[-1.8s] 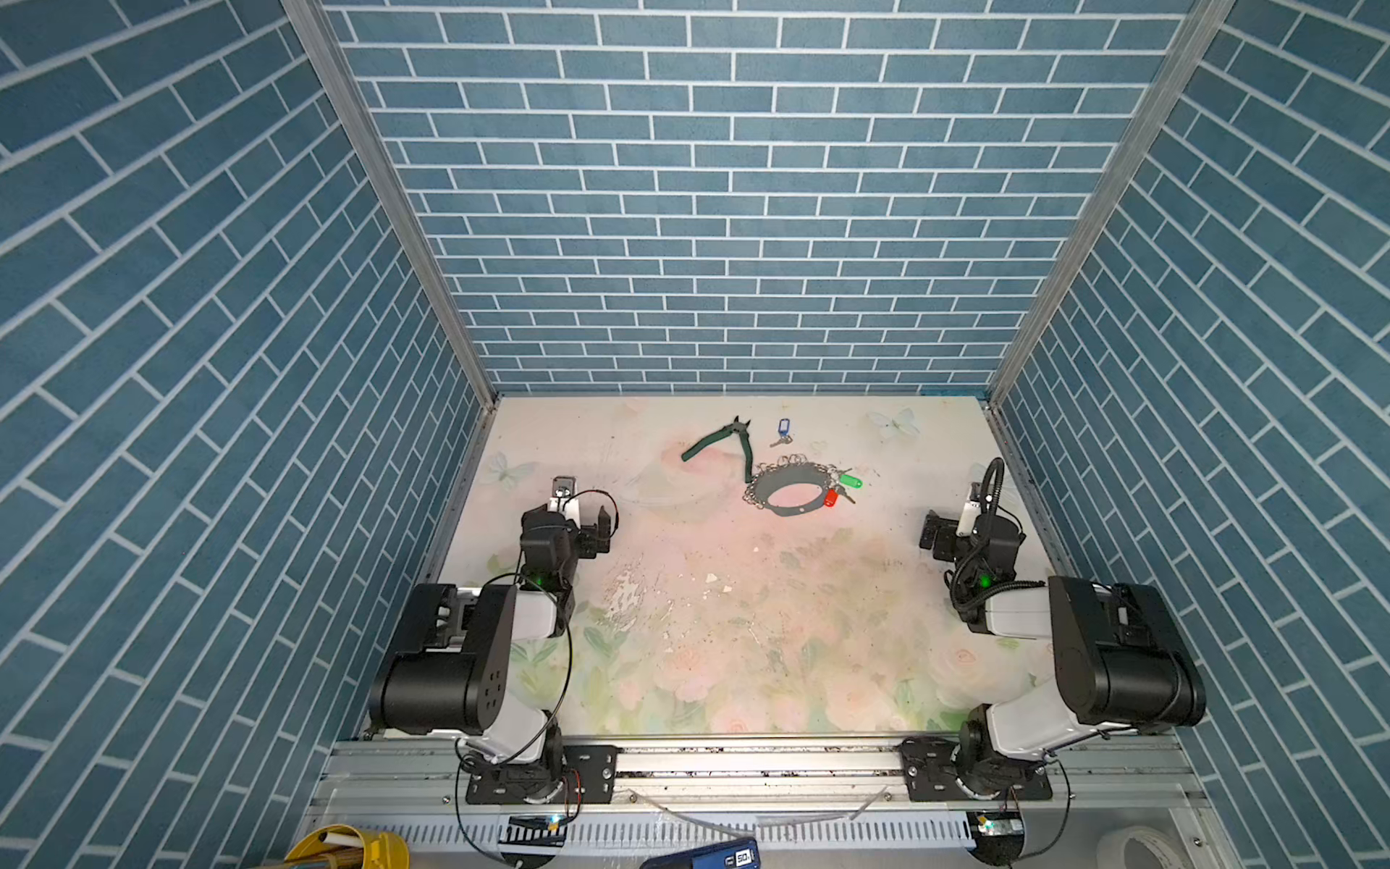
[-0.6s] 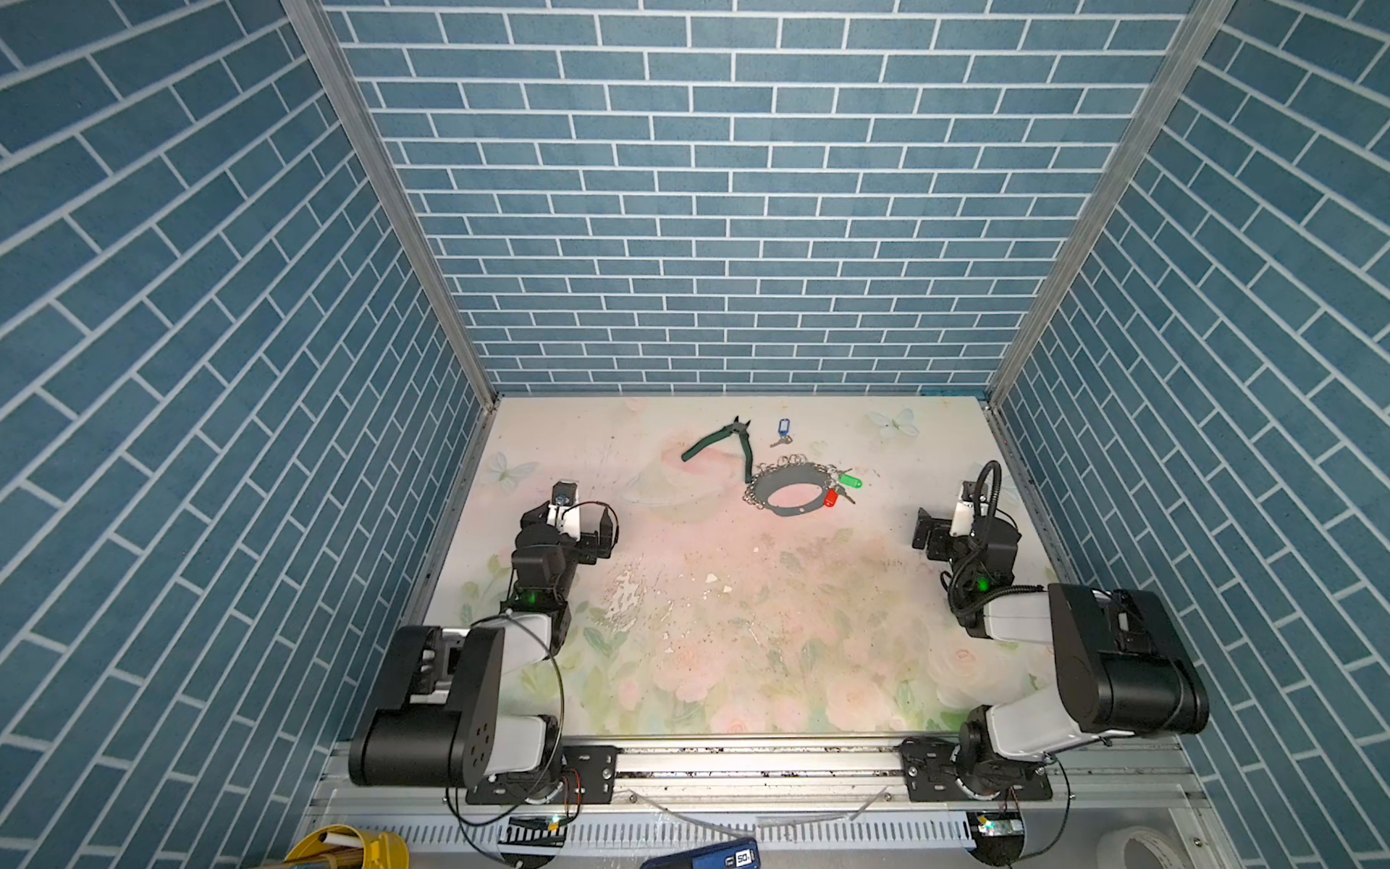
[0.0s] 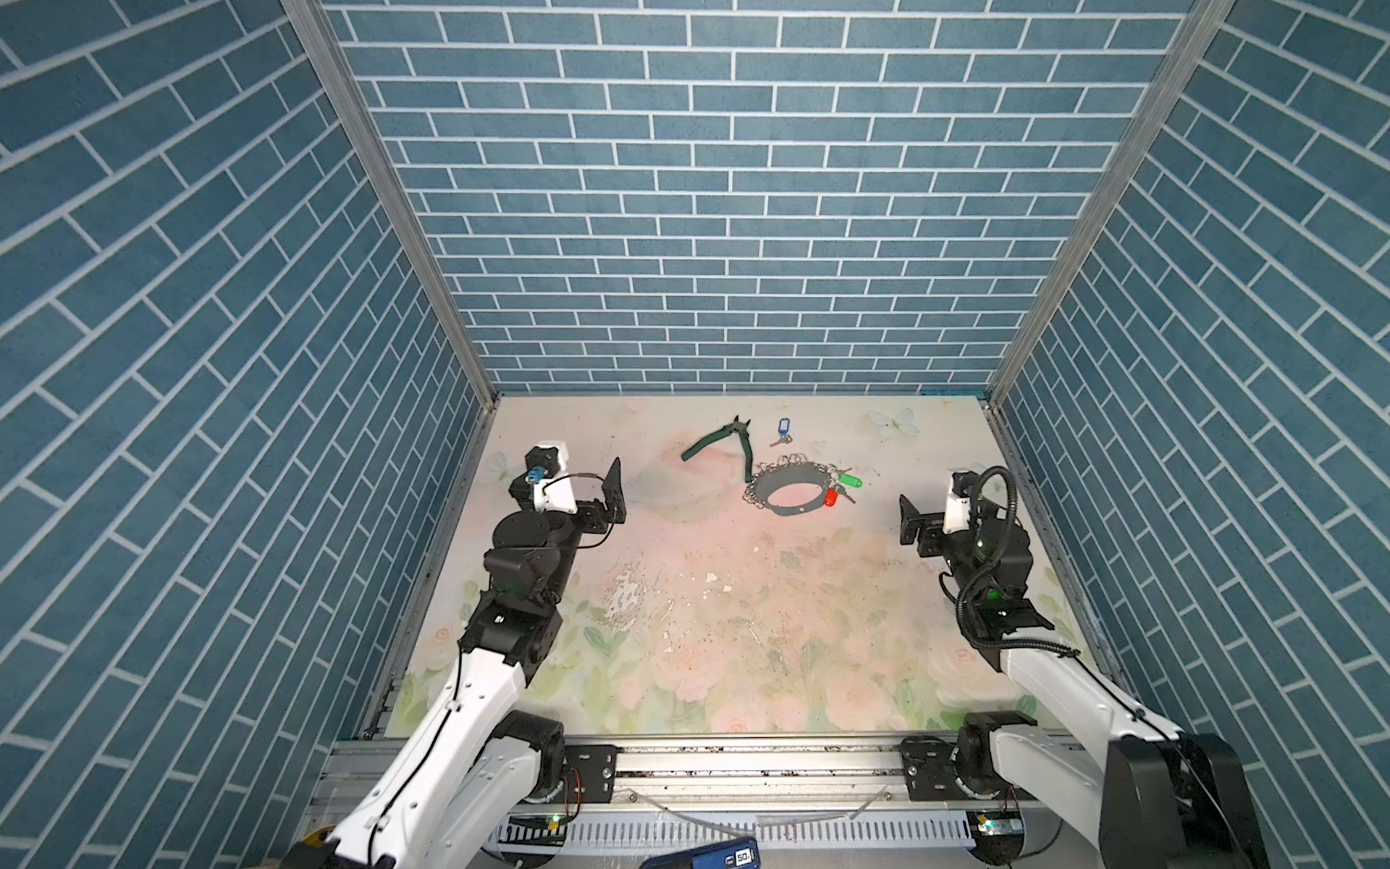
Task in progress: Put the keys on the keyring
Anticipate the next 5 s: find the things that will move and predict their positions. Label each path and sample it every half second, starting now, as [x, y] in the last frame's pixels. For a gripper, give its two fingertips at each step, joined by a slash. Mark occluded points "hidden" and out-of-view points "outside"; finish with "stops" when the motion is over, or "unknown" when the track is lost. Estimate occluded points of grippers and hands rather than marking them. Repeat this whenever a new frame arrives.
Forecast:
grey metal keyring disc: [793, 487] [793, 487] [793, 487] [793, 487] [789, 488] [776, 525] [758, 563] stops
key with red tag: [832, 498] [832, 498] [832, 498] [832, 498] hidden hidden hidden [834, 567] hidden hidden hidden
robot's left gripper: [554, 458]/[617, 462] [572, 537]/[622, 527] [596, 542]/[644, 537] [581, 545]/[633, 542] [579, 544]/[631, 541] [566, 549]/[619, 542] [567, 564]/[620, 554] stops
robot's right gripper: [905, 498]/[960, 493] [936, 484]/[985, 501] [854, 489]/[893, 500] [788, 478]/[825, 483] [777, 489]/[816, 493] [755, 544]/[796, 542] [743, 561]/[786, 552] [786, 545]/[829, 547] [788, 556]/[829, 558] [767, 608]/[800, 604] [800, 570]/[839, 569]

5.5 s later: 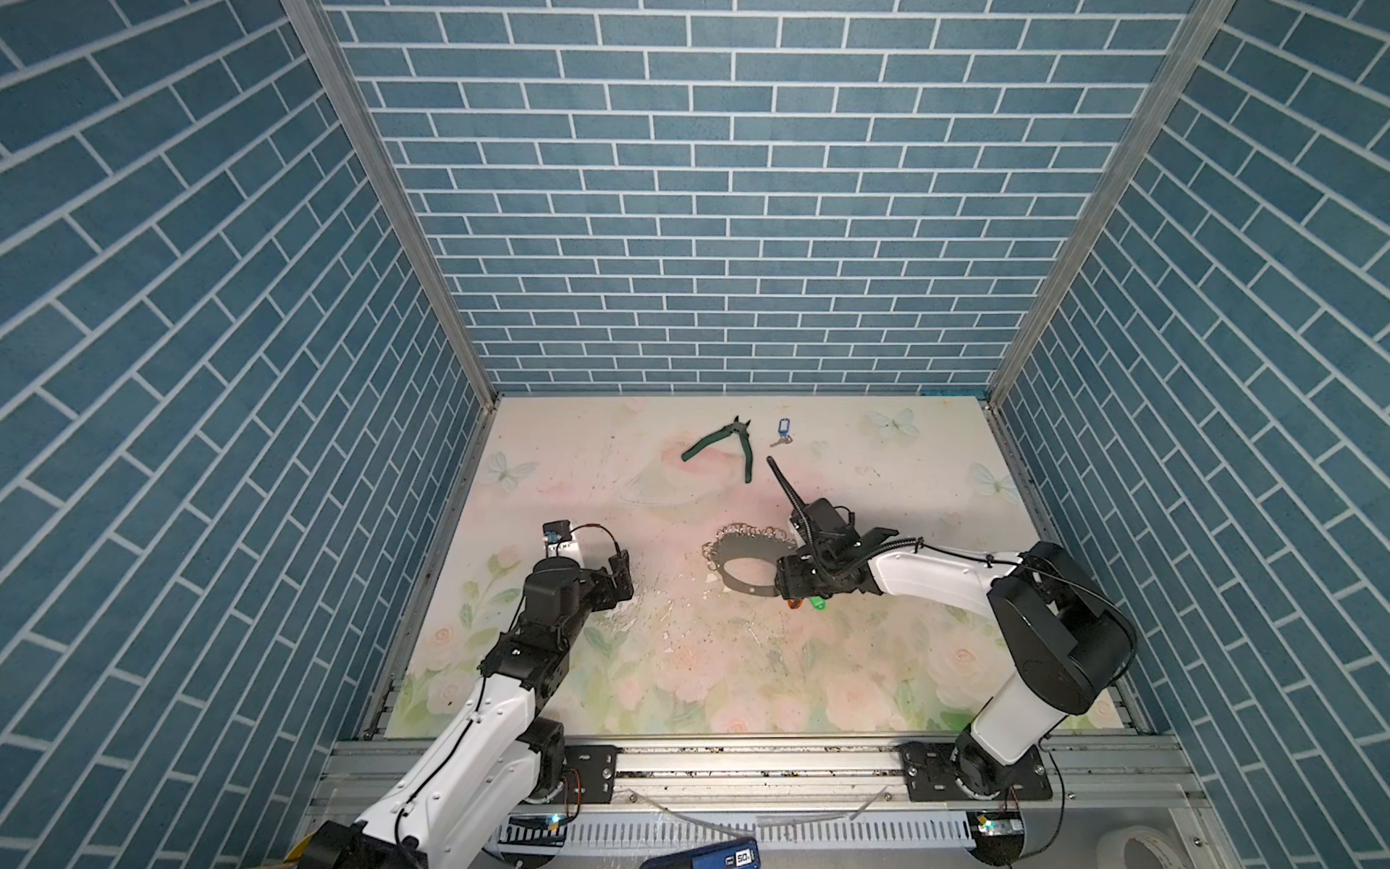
grey metal keyring disc: [751, 561] [727, 557] [719, 556] stops
key with red tag: [795, 600] [761, 618] [749, 622] [749, 621] [749, 621] [749, 621] [751, 621] [751, 621] [751, 621] [738, 620] [728, 619]
key with green tag: [817, 602] [774, 616] [760, 619] [760, 617] [760, 617] [760, 617] [773, 615] [775, 613] [770, 615] [754, 616] [741, 617]
robot's right gripper: [777, 584]/[807, 580] [729, 604]/[757, 596] [754, 581]/[773, 578] [764, 595]/[778, 592] [780, 582]/[791, 581] [751, 588]/[770, 587] [762, 592]/[777, 591] [770, 583]/[788, 580] [769, 591]/[788, 587] [746, 605]/[767, 598] [757, 585]/[767, 581]

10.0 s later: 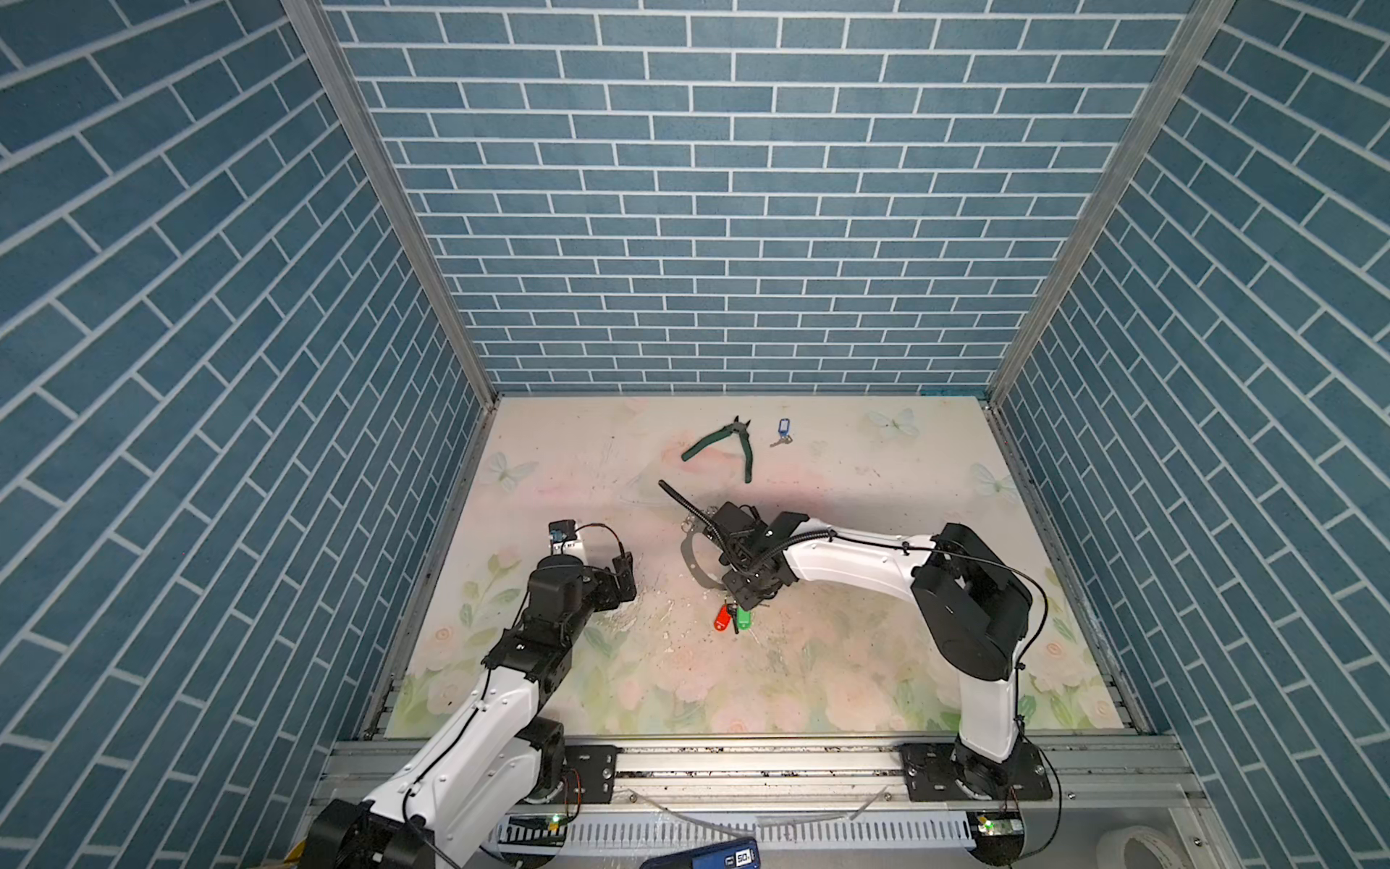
grey metal keyring disc: [715, 552] [713, 549] [714, 548] [719, 554] [733, 561] [736, 563] [736, 563] [736, 563] [737, 563] [738, 569] [736, 579]
key with green tag: [743, 617] [742, 607] [743, 600] hidden [762, 591] [759, 587] hidden hidden [751, 583] [751, 591] [753, 598]
robot's left gripper: [578, 564]/[630, 556] [579, 563]/[631, 556] [625, 561]/[673, 569] [677, 562]/[715, 590] [713, 557]/[738, 595] [737, 558]/[750, 579] [741, 563]/[750, 579] [744, 570]/[745, 572] [742, 568]/[744, 570] [740, 574]/[741, 576] [743, 584]/[744, 586]
robot's right gripper: [746, 589]/[752, 584] [747, 582]/[747, 582] [745, 573]/[745, 572] [750, 559]/[751, 559] [760, 552]/[760, 552] [760, 553]/[760, 553] [759, 555]/[759, 555] [759, 554]/[759, 554] [770, 545]/[770, 545] [779, 549]/[785, 544] [755, 572]/[763, 565]

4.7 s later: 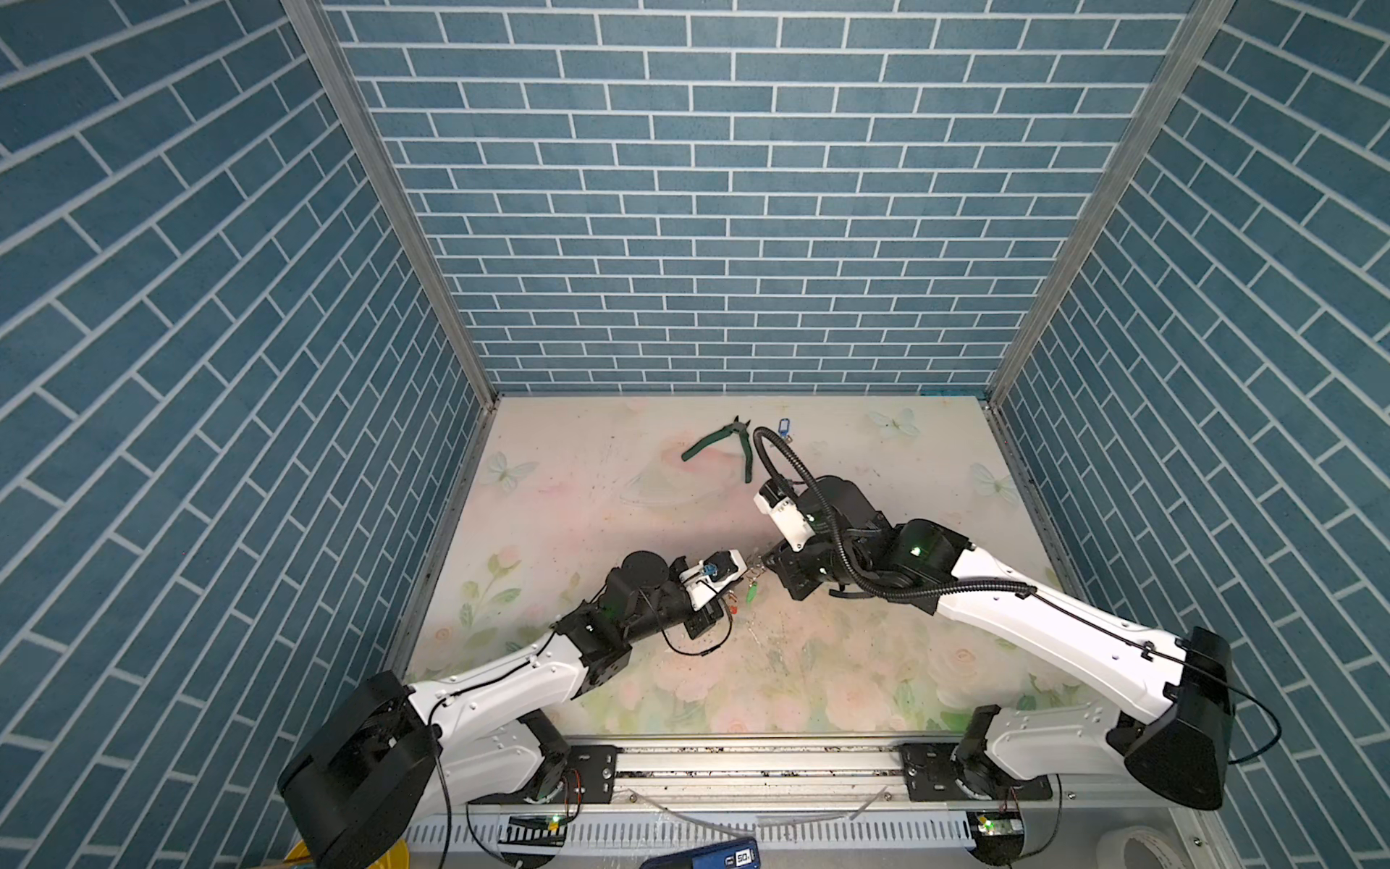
grey metal keyring disc: [738, 571] [734, 584] [736, 587] [737, 586] [743, 586] [768, 592] [762, 608] [752, 624] stops
key with red tag: [732, 604] [732, 604] hidden hidden hidden hidden hidden hidden [743, 641] hidden hidden
key with green tag: [751, 595] [754, 600] [756, 602] [755, 603] [758, 600] hidden hidden hidden [747, 626] hidden hidden
robot's right gripper: [764, 559]/[772, 553] [756, 573]/[763, 567] [761, 581]/[766, 577] [764, 579]/[764, 579] [766, 567]/[766, 567] [774, 552]/[774, 552] [767, 565]/[767, 565] [761, 576]/[761, 576] stops

